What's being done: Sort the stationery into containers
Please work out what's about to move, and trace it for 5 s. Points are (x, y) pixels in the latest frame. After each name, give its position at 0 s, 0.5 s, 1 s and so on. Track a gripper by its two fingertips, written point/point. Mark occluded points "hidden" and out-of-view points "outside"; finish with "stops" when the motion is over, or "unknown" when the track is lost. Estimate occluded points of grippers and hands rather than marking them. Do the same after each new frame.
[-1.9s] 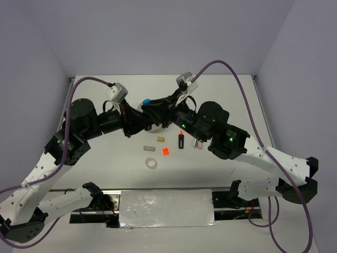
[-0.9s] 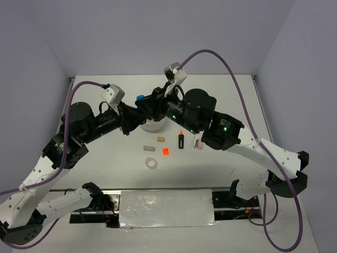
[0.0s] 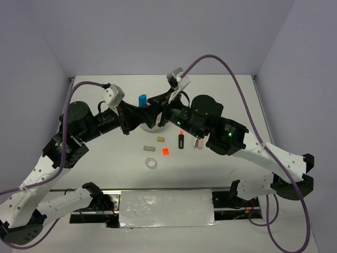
blue-capped black highlighter: (144, 109) (149, 112) (154, 120) (155, 122) (156, 120) (157, 120) (158, 119) (159, 118) (159, 117) (158, 114) (156, 115)
robot's left gripper: (147, 110)/(149, 113) (151, 109)/(152, 112) (160, 124)/(160, 127) (161, 126)/(161, 129) (162, 125)/(162, 128) (162, 124)/(163, 126) (162, 121)/(163, 123) (163, 122)/(163, 124) (162, 119)/(162, 121) (162, 116)/(162, 118) (160, 118)/(160, 121)
robot's right gripper: (135, 109)/(147, 100) (151, 111)/(163, 96) (151, 115)/(152, 96) (148, 114)/(147, 105) (147, 113)/(147, 109) (149, 113)/(149, 110) (152, 111)/(152, 108) (156, 112)/(156, 109) (155, 109)/(155, 106) (153, 106)/(153, 103) (146, 111)/(146, 108)

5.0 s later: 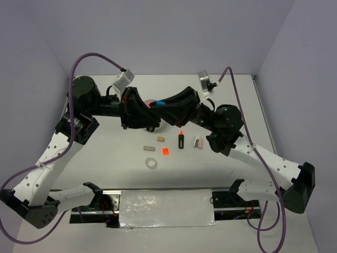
blue-capped black highlighter: (155, 115) (151, 114) (155, 110) (160, 106) (169, 102) (167, 101) (163, 109) (162, 113) stops
robot's left gripper: (160, 118)/(160, 121) (157, 116)/(157, 119) (153, 110)/(155, 120) (141, 113)/(150, 125) (125, 124)/(138, 135) (121, 127)/(135, 137) (123, 127)/(136, 138) (123, 129)/(136, 141) (125, 127)/(138, 136) (118, 128)/(136, 125) (118, 136)/(135, 132)
robot's right gripper: (146, 111)/(146, 108) (141, 108)/(141, 105) (139, 113)/(139, 110) (151, 99)/(153, 98) (167, 93)/(170, 93) (166, 91)/(169, 92) (162, 99)/(165, 99) (160, 100)/(166, 101) (159, 94)/(177, 96) (177, 114)/(193, 115) (178, 136)/(188, 136)

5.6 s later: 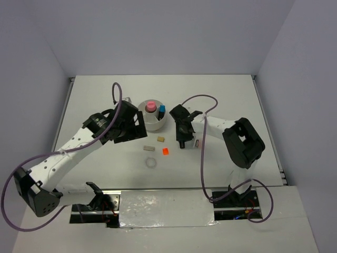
orange-tipped black highlighter: (182, 140) (194, 132) (206, 125) (203, 127) (202, 129) (202, 129) (187, 140) (172, 135) (167, 131) (169, 131) (169, 129)
orange highlighter cap: (165, 151) (165, 151) (165, 151) (164, 151) (163, 151) (165, 150) (166, 137) (162, 103) (165, 104) (166, 108) (166, 111)
robot's left gripper: (127, 138)/(145, 135) (158, 145)/(173, 143) (157, 153)/(169, 152) (159, 153)/(166, 153) (158, 152)/(170, 151) (161, 149)/(168, 149) (163, 141)/(168, 141) (160, 99)/(163, 100) (166, 101)/(167, 103) (166, 105)/(167, 107) (167, 108)/(168, 110)
robot's right gripper: (180, 140)/(185, 140) (197, 113)/(203, 114) (203, 126)/(209, 126) (200, 128)/(206, 128) (199, 129)/(205, 129) (199, 129)/(204, 129) (185, 139)/(189, 138) (170, 133)/(170, 131) (166, 131)/(164, 129) (167, 132)/(166, 129) (168, 129)/(167, 127)

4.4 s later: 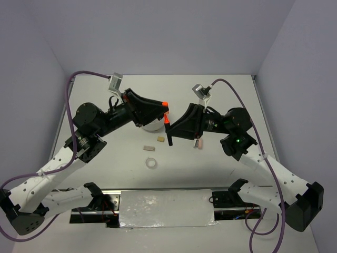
orange-tipped black highlighter: (168, 131) (169, 130) (167, 125) (165, 117) (162, 115) (162, 110) (164, 108) (169, 113) (169, 117) (170, 118) (168, 120)
orange highlighter cap: (165, 108) (166, 111) (164, 108) (163, 101) (158, 101) (158, 98) (161, 96) (165, 100) (164, 103) (165, 106) (163, 108)
robot's left gripper: (166, 104)/(168, 106) (167, 107)/(168, 109) (166, 108)/(166, 110) (163, 103)/(164, 109) (162, 102)/(168, 112) (161, 98)/(168, 102) (166, 98)/(169, 99) (174, 103)/(176, 106) (172, 107)/(173, 111) (164, 98)/(172, 113) (153, 89)/(159, 105)
robot's right gripper: (167, 131)/(166, 129) (168, 131)/(166, 128) (167, 127)/(166, 124) (163, 119)/(162, 115) (160, 116)/(161, 111) (160, 110)/(164, 106) (160, 108)/(165, 104) (162, 117)/(166, 105) (165, 120)/(164, 118) (167, 122)/(166, 119) (165, 123)/(164, 120)

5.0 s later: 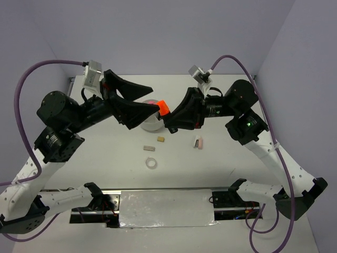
orange-tipped black highlighter: (168, 120) (167, 121) (164, 116) (158, 108) (160, 101) (164, 98) (167, 98) (169, 99) (164, 106) (160, 112) (159, 111)
orange highlighter cap: (163, 108) (161, 109) (158, 105) (149, 97) (147, 96) (151, 94) (154, 91) (157, 91) (155, 95) (153, 100) (151, 99)
robot's left gripper: (153, 89)/(159, 105) (164, 94)/(167, 100) (163, 93)/(164, 96) (154, 86)/(155, 88) (155, 91)/(156, 94) (161, 85)/(162, 88) (165, 85)/(165, 88) (171, 84)/(171, 86) (176, 89)/(183, 95) (174, 96)/(180, 102) (163, 112)/(172, 123)
robot's right gripper: (165, 123)/(164, 120) (163, 123)/(162, 121) (159, 117)/(159, 115) (152, 108)/(151, 105) (155, 102)/(153, 99) (157, 101)/(155, 98) (158, 100)/(157, 97) (160, 99)/(159, 96) (155, 110)/(154, 107) (155, 116)/(155, 113) (153, 113)/(153, 110)

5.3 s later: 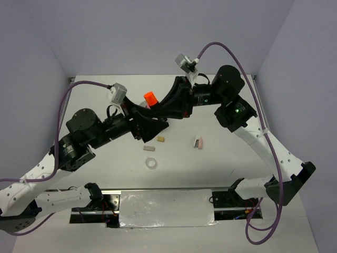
orange highlighter cap: (151, 99) (151, 104) (152, 104) hidden hidden hidden hidden (163, 109) stops
small pink and white stapler: (198, 142) (198, 142) (198, 142) (198, 142) (198, 142) (198, 142) (198, 142) (198, 142) (198, 142) (194, 141) (181, 135)
robot's left gripper: (159, 112)/(168, 122) (149, 98)/(156, 107) (159, 101)/(160, 102) (154, 94)/(157, 94) (157, 98)/(159, 99) (160, 94)/(162, 94) (155, 101)/(167, 103) (157, 83)/(174, 85) (145, 98)/(162, 100) (144, 108)/(161, 110) (151, 113)/(165, 109)
robot's right gripper: (153, 113)/(153, 110) (155, 120)/(154, 117) (157, 121)/(154, 114) (200, 100)/(215, 100) (207, 109)/(223, 111) (207, 111)/(224, 112) (205, 110)/(221, 112) (195, 130)/(211, 132) (191, 142)/(207, 145) (192, 143)/(198, 144) (175, 139)/(180, 136)

